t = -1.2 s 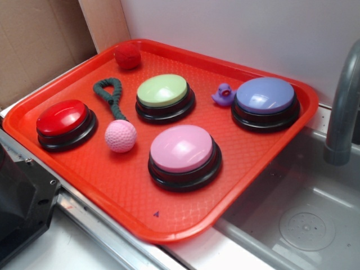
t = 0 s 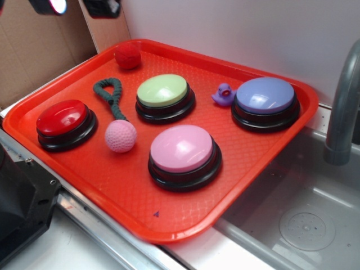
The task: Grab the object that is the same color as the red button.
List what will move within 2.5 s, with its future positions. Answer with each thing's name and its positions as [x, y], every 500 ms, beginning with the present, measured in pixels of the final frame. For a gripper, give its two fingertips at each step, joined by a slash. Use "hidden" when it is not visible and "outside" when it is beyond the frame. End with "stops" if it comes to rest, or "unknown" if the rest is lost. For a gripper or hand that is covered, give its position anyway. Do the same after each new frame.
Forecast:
red ball: [128, 56] [128, 56] [128, 56] [125, 54] [123, 58] [108, 33]
robot's right gripper: [65, 13]/[107, 14] [95, 36]/[137, 34] [101, 46]/[139, 41] [103, 54]/[137, 48] [124, 67]/[149, 61] [108, 34]/[131, 35]

